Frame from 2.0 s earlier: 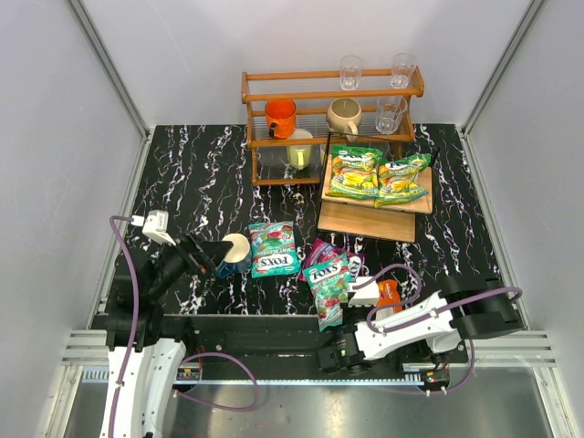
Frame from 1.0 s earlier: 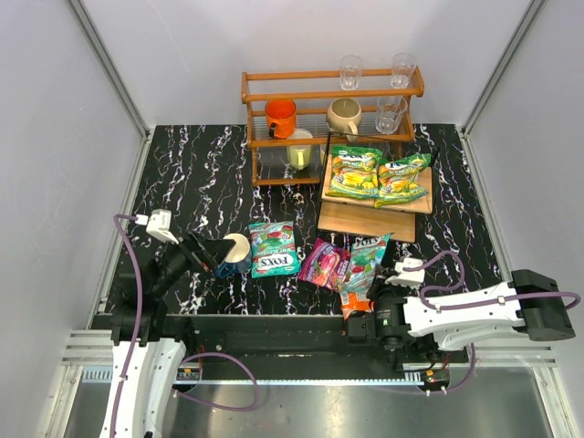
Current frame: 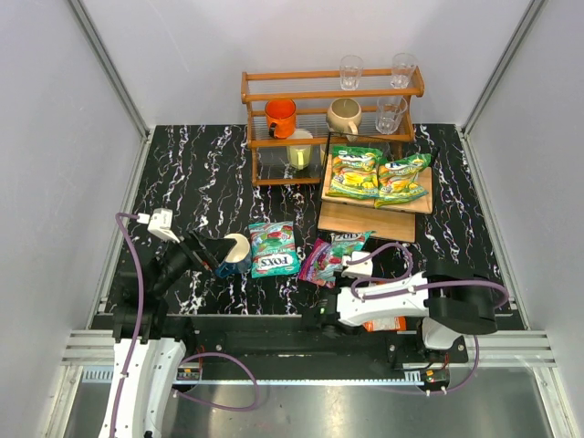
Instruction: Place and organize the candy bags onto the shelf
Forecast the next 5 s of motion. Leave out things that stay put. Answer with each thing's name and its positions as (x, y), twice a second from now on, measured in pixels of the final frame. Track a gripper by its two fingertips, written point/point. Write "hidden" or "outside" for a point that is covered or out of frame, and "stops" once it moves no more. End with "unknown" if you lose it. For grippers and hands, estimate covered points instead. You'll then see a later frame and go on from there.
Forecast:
teal Fox's candy bag: (344, 259) (345, 257) (341, 258) (330, 263) (323, 266) (327, 257) (338, 251) (343, 242) (345, 227) (343, 215) (344, 210)
robot's left gripper: (215, 240)/(234, 239) (217, 235)/(235, 235) (223, 216)/(245, 220) (227, 215)/(251, 219) (226, 217)/(250, 221) (226, 220)/(250, 225) stops
robot's right gripper: (354, 259)/(354, 259) (353, 256)/(353, 256) (351, 257)/(351, 257) (344, 274)/(344, 274) (338, 273)/(338, 273) (347, 255)/(347, 255) (362, 252)/(362, 252) (367, 244)/(367, 244) (369, 231)/(369, 231) (365, 219)/(365, 219) (369, 216)/(369, 216)

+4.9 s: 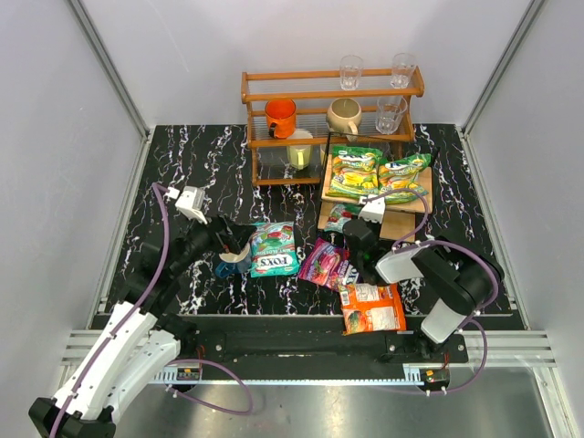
teal Fox's candy bag: (274, 249) (274, 249) (274, 249) (274, 249) (273, 249) (295, 249) (297, 284) (298, 288) stops
robot's right gripper: (370, 216)/(370, 216) (360, 209)/(377, 212) (341, 228)/(360, 230) (301, 251)/(321, 248) (284, 256)/(301, 253) (303, 254)/(303, 254) (306, 297)/(315, 294) (311, 278)/(329, 270) (305, 279)/(322, 264) (301, 273)/(316, 257) (300, 269)/(312, 253)

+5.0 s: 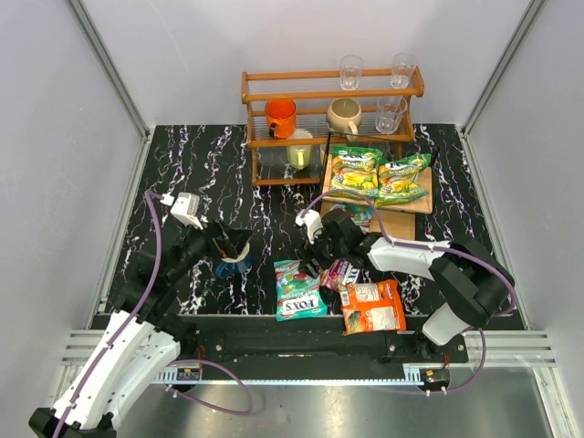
teal Fox's candy bag: (298, 289) (300, 284) (306, 277) (318, 273) (308, 286) (308, 287) (308, 287) (308, 287) (307, 289) (304, 295) (302, 297)
robot's right gripper: (300, 270)/(312, 254) (305, 272)/(305, 272) (328, 255)/(328, 255) (349, 282)/(349, 282) (305, 306)/(315, 304) (315, 279)/(336, 268) (318, 273)/(335, 263) (317, 277)/(333, 269) (320, 281)/(336, 276) (325, 294)/(337, 290) (314, 308)/(326, 302)

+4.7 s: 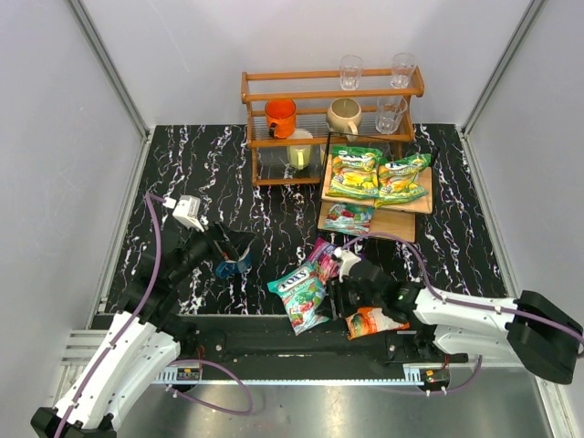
teal Fox's candy bag: (302, 297) (303, 297) (300, 298) (295, 300) (293, 300) (316, 280) (348, 254) (361, 245) (373, 234) (380, 232) (383, 239)
robot's right gripper: (316, 312)/(325, 308) (321, 294)/(338, 289) (313, 301)/(327, 295) (317, 305)/(317, 305) (306, 306)/(316, 300) (317, 290)/(317, 290) (357, 264)/(357, 264) (371, 249)/(371, 249) (385, 232)/(385, 232) (387, 222)/(387, 222) (390, 216)/(412, 218)

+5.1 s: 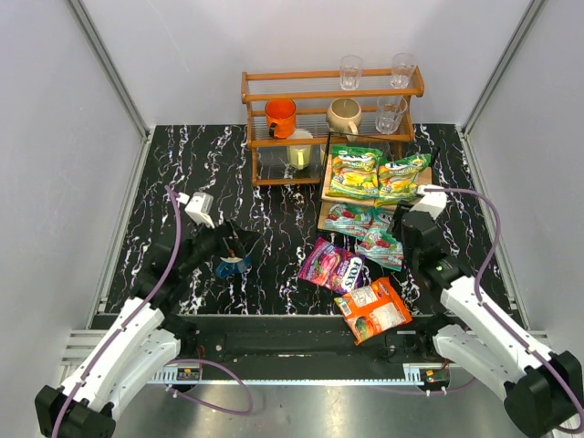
robot's right gripper: (396, 214)/(414, 218) (388, 249)/(395, 254) (386, 272)/(386, 272) (385, 269)/(385, 269) (388, 264)/(388, 264) (388, 254)/(388, 254) (389, 248)/(389, 248) (391, 236)/(391, 236) (394, 231)/(394, 231) (386, 264)/(386, 264) (384, 261)/(384, 261)

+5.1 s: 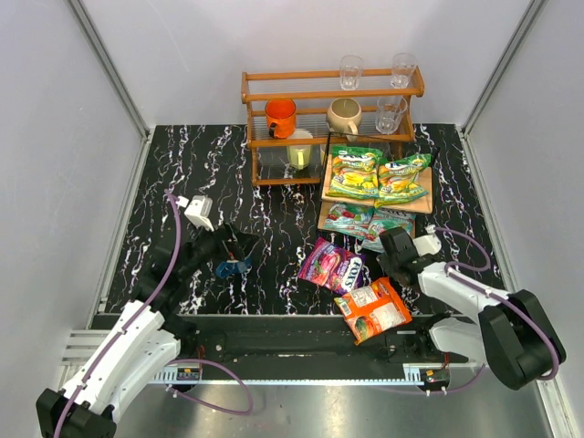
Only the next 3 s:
teal Fox's candy bag: (389, 228) (391, 222) (393, 217) stops
robot's left gripper: (235, 232)/(258, 235) (235, 233)/(258, 236) (235, 233)/(258, 236) (236, 233)/(258, 236) (231, 234)/(255, 237) (217, 232)/(243, 233) (207, 238)/(235, 236)
robot's right gripper: (384, 259)/(384, 259) (388, 253)/(388, 253) (391, 245)/(391, 245) (392, 241)/(392, 241) (392, 244)/(392, 244) (377, 248)/(392, 262) (375, 254)/(395, 268)

